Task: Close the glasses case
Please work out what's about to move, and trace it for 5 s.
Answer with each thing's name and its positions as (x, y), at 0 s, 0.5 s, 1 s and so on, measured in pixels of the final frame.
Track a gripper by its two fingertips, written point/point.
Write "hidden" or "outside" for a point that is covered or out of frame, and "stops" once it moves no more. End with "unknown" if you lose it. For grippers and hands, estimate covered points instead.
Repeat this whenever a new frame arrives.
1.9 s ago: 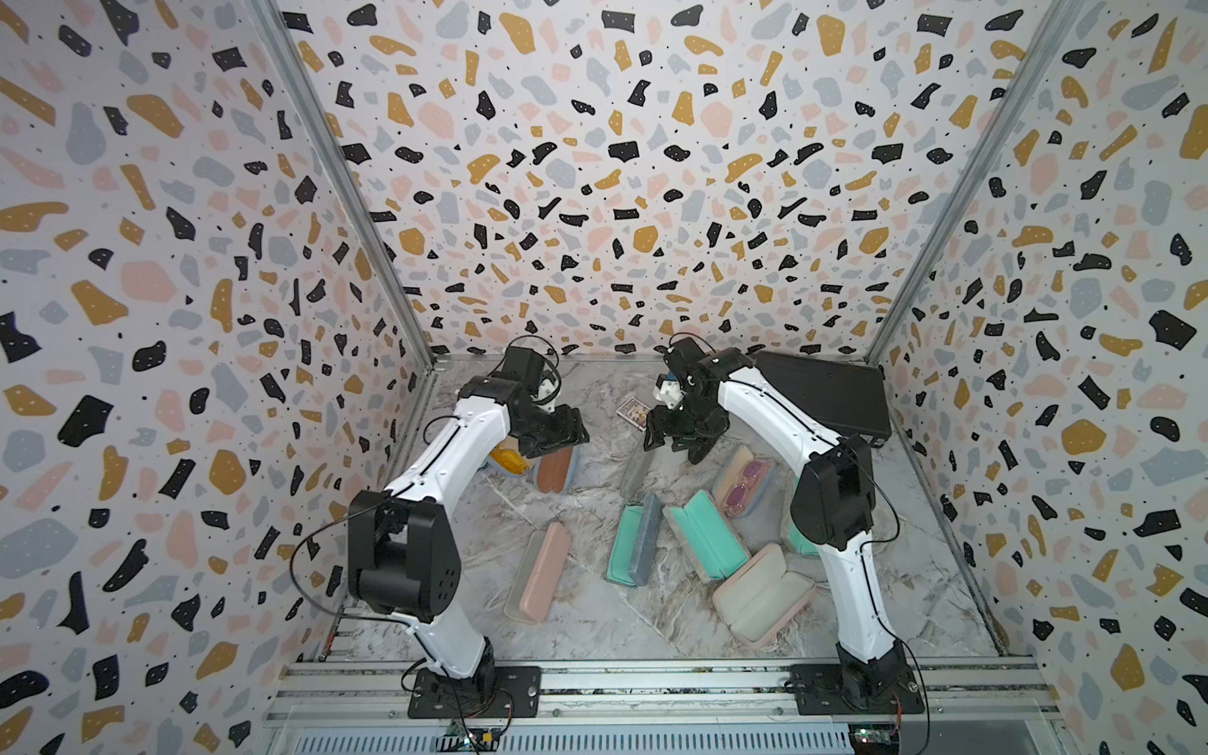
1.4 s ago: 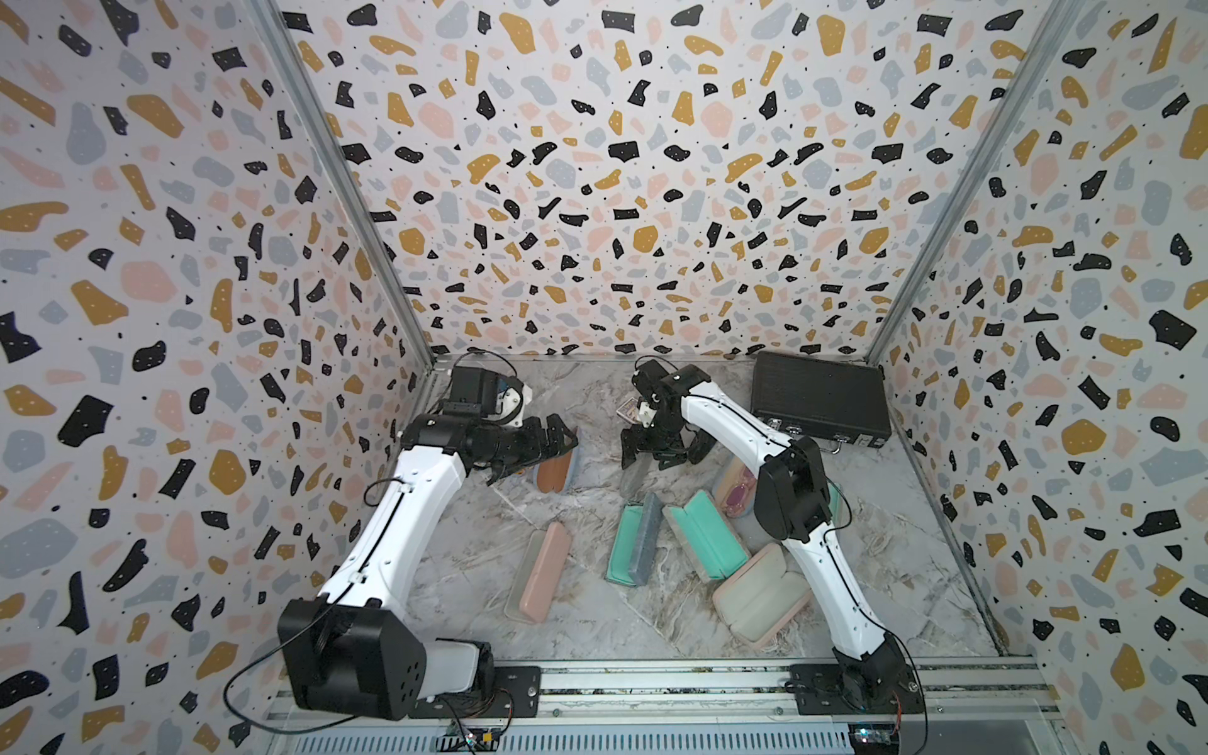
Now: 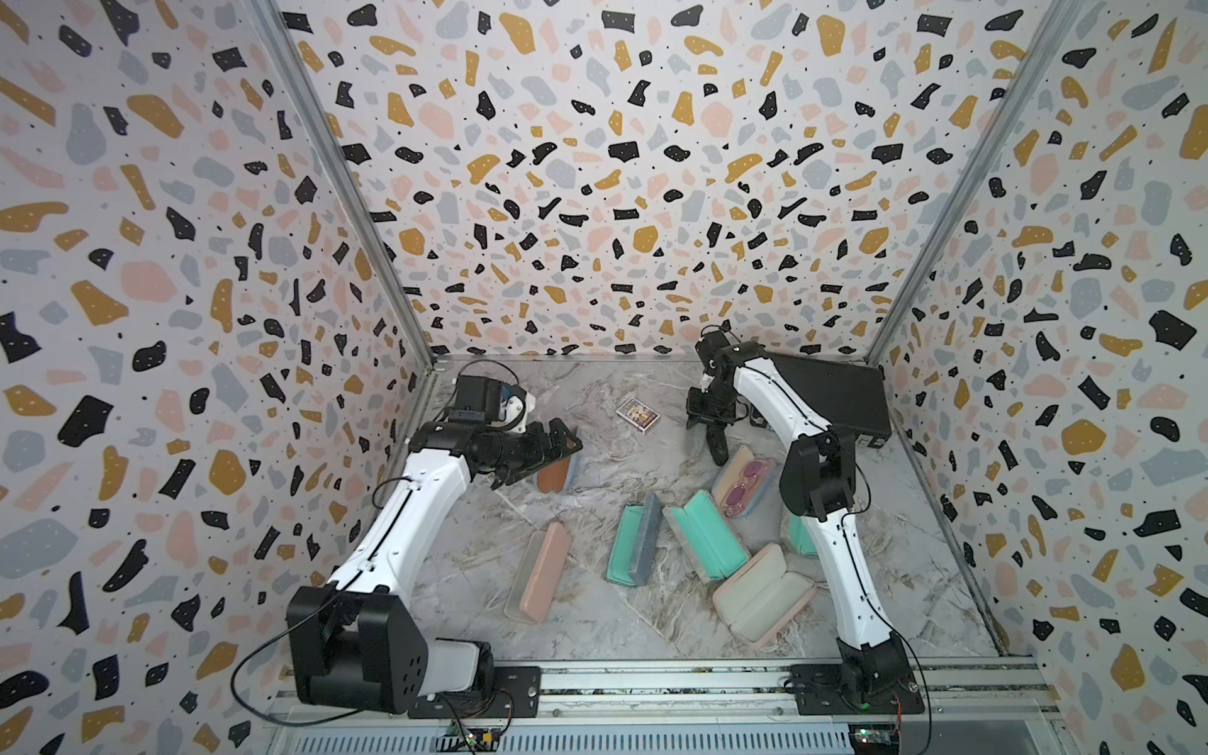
blue glasses case with brown lining: (555, 464) (555, 464) (555, 464) (558, 462) (560, 460) (566, 457) (584, 450) (609, 445) (627, 449) stops
robot's left gripper: (542, 464)/(579, 445) (539, 465)/(578, 445) (531, 456)/(570, 439) (528, 465)/(557, 455) (534, 475)/(556, 467) (545, 477)/(557, 473) (565, 473)/(567, 473) (603, 467)/(605, 467) (607, 468)/(619, 464) (604, 458)/(620, 453) (586, 439)/(587, 438)
robot's right gripper: (688, 427)/(702, 430) (683, 427)/(705, 432) (702, 432)/(726, 436) (709, 451)/(732, 455) (705, 453)/(726, 457) (705, 454)/(726, 457) (705, 454)/(726, 457) (701, 440)/(722, 443) (700, 439)/(723, 442) (695, 429)/(720, 433) (689, 433)/(689, 433)

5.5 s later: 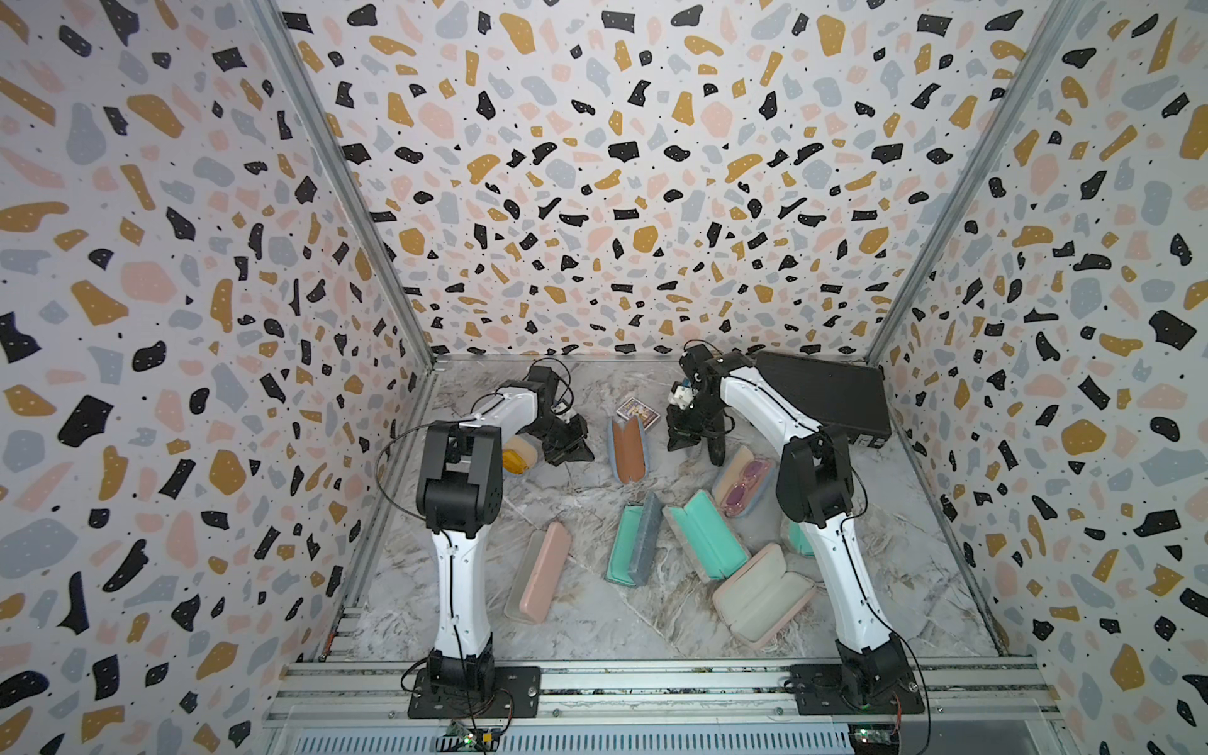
robot's left gripper: (595, 459)/(595, 458) (608, 460)/(609, 460) (612, 458)/(613, 458) (613, 460)/(614, 459) (616, 462)/(616, 462) (620, 463)/(620, 462) stops
robot's right gripper: (669, 448)/(669, 448) (658, 456)/(658, 456) (648, 455)/(648, 455) (644, 458)/(644, 458) (645, 463)/(645, 463) stops

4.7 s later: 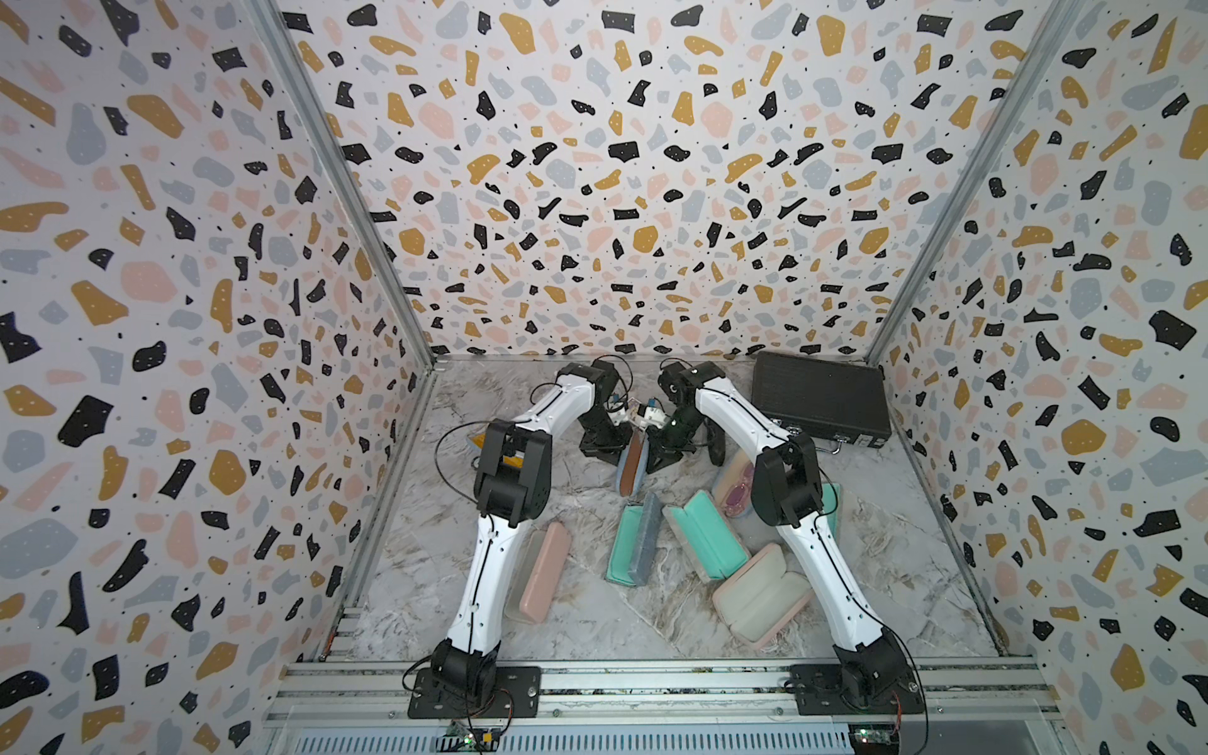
blue glasses case with brown lining: (632, 464) (632, 465) (633, 468) (634, 471) (634, 472) (636, 472) (644, 469) (665, 455) (679, 445) stops
robot's left gripper: (626, 466)/(627, 466) (626, 467)/(627, 467) (628, 469)/(628, 469) (581, 442)/(584, 441) (545, 451)/(577, 432) (543, 466)/(576, 446) (544, 468)/(576, 449) (546, 467)/(578, 447) (548, 471)/(579, 451) (548, 471)/(579, 451) (541, 463)/(573, 441)
robot's right gripper: (646, 472)/(646, 472) (645, 473)/(645, 473) (643, 473)/(643, 473) (644, 464)/(660, 461) (642, 454)/(673, 455) (631, 461)/(661, 462) (638, 463)/(649, 464) (657, 452)/(668, 453) (673, 440)/(688, 442) (675, 437)/(697, 439) (674, 478)/(703, 472)

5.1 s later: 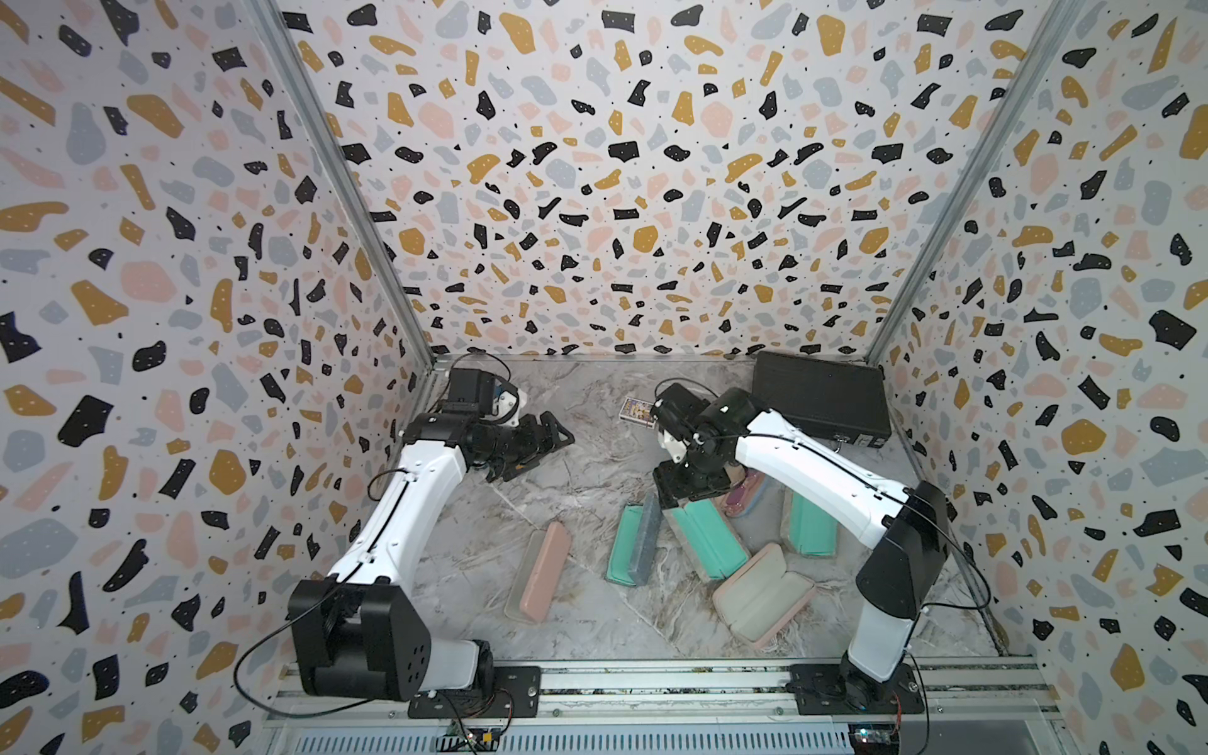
gray glasses case with teal lining: (634, 542) (634, 542) (626, 537) (617, 533) (620, 518) (631, 501) stops
robot's left gripper: (539, 461)/(572, 439) (531, 468)/(566, 447) (528, 475)/(563, 453) (527, 477)/(562, 455) (529, 477)/(562, 454) (540, 483)/(570, 458) (546, 481)/(573, 458) (585, 476)/(586, 476) (588, 487)/(589, 486) (595, 500)/(595, 499) (600, 502)/(600, 502)
robot's right gripper: (665, 501)/(697, 493) (635, 534)/(671, 525) (628, 538)/(660, 531) (631, 527)/(639, 526) (637, 490)/(645, 489) (642, 484)/(656, 482) (637, 474)/(660, 470) (671, 461)/(671, 461) (659, 473)/(659, 473) (649, 480)/(649, 480) (641, 485)/(641, 485)

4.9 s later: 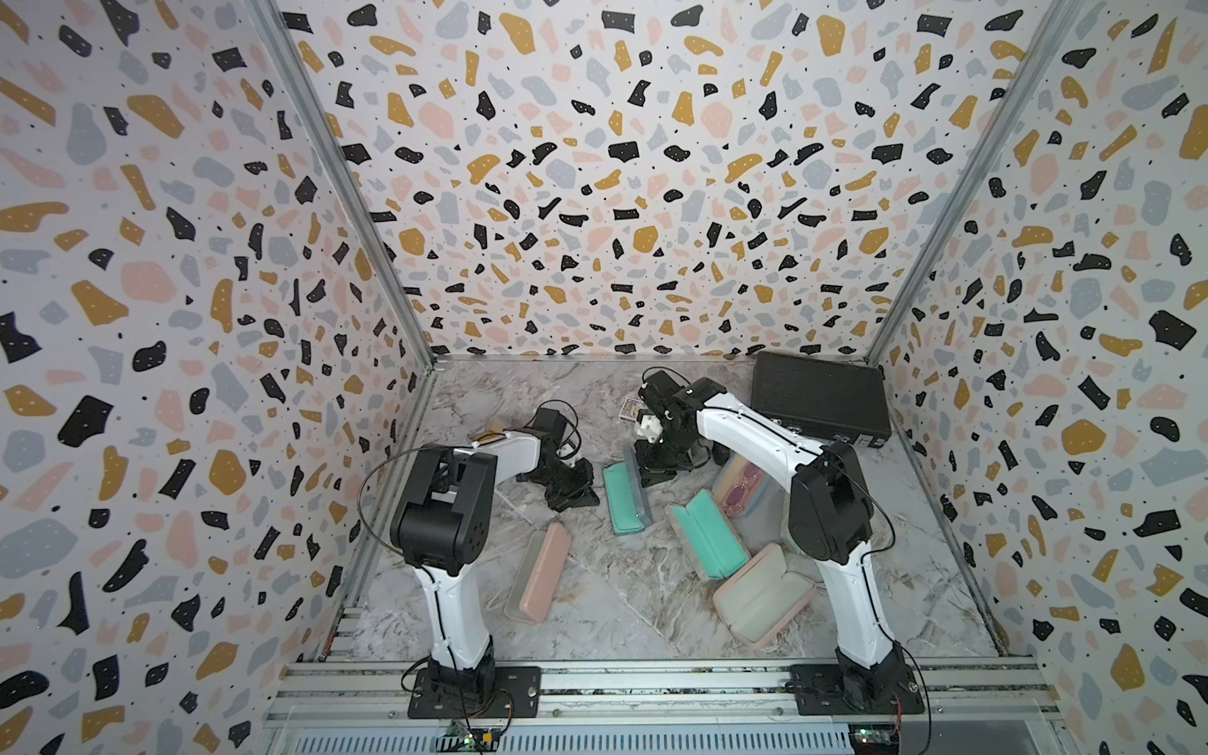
robot's left gripper: (598, 503)/(599, 503) (604, 501)/(604, 501) (605, 501)/(606, 500) (605, 501)/(606, 500) (607, 501)/(607, 500) (592, 485)/(605, 477) (577, 471)/(612, 448) (578, 481)/(612, 456) (568, 476)/(601, 448) (561, 476)/(592, 447) (552, 478)/(581, 448)
robot's right gripper: (643, 485)/(643, 485) (638, 492)/(638, 492) (633, 497)/(633, 497) (629, 499)/(629, 499) (625, 504)/(626, 504) (627, 483)/(642, 483) (686, 527)/(717, 519) (684, 546)/(715, 537) (678, 552)/(697, 546) (667, 536)/(673, 534) (631, 517)/(637, 517)

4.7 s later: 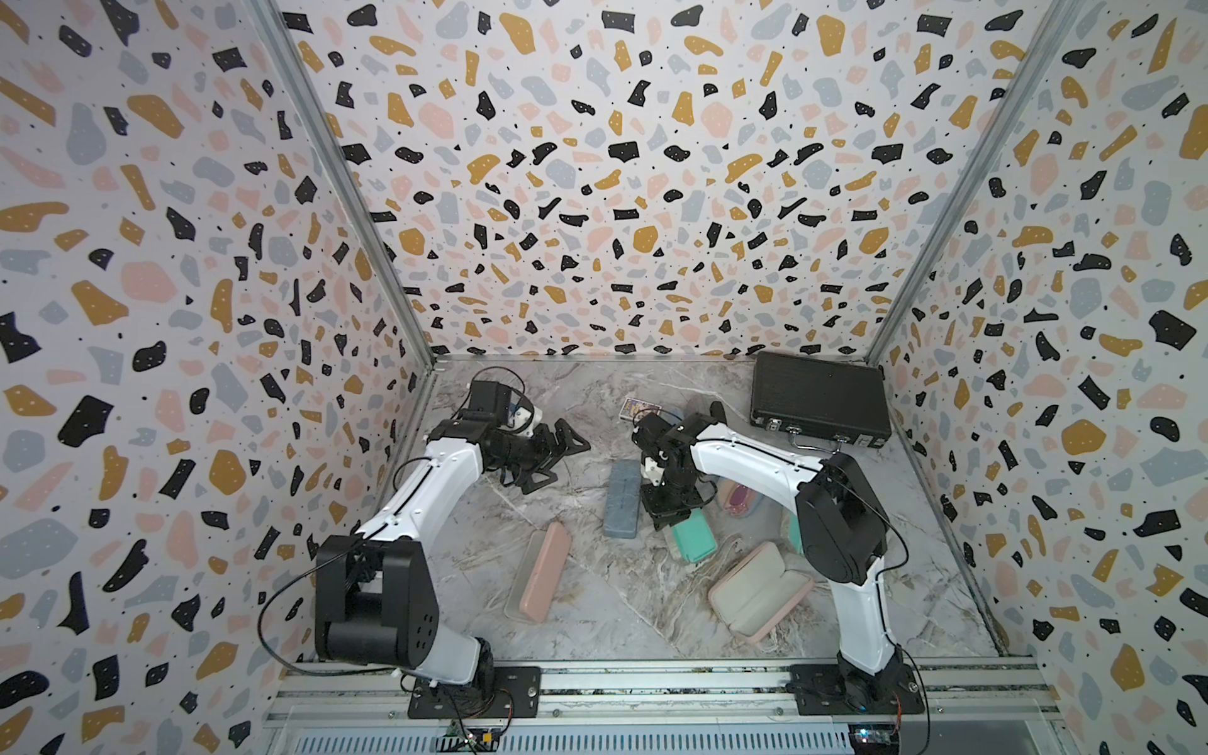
gray glasses case with teal lining: (623, 498) (610, 499) (597, 500) stops
beige glasses case with mint lining: (685, 525) (685, 521) (685, 517) (670, 512) (672, 510) (672, 510) (672, 510) (672, 510) (670, 510) stops
robot's left gripper: (557, 476)/(588, 447) (549, 480)/(578, 450) (549, 484)/(577, 453) (551, 487)/(578, 455) (563, 488)/(584, 465) (608, 487)/(608, 486) (623, 501)/(623, 501) (632, 512)/(633, 512) (643, 512)/(644, 512) stops
robot's right gripper: (656, 529)/(662, 528) (613, 515)/(618, 514) (644, 520)/(649, 518) (642, 507)/(655, 506) (644, 498)/(665, 496) (712, 497)/(712, 497) (712, 510)/(712, 510) (705, 517)/(705, 517) (700, 522)/(700, 522) (691, 526)/(691, 526) (679, 526)/(679, 526)

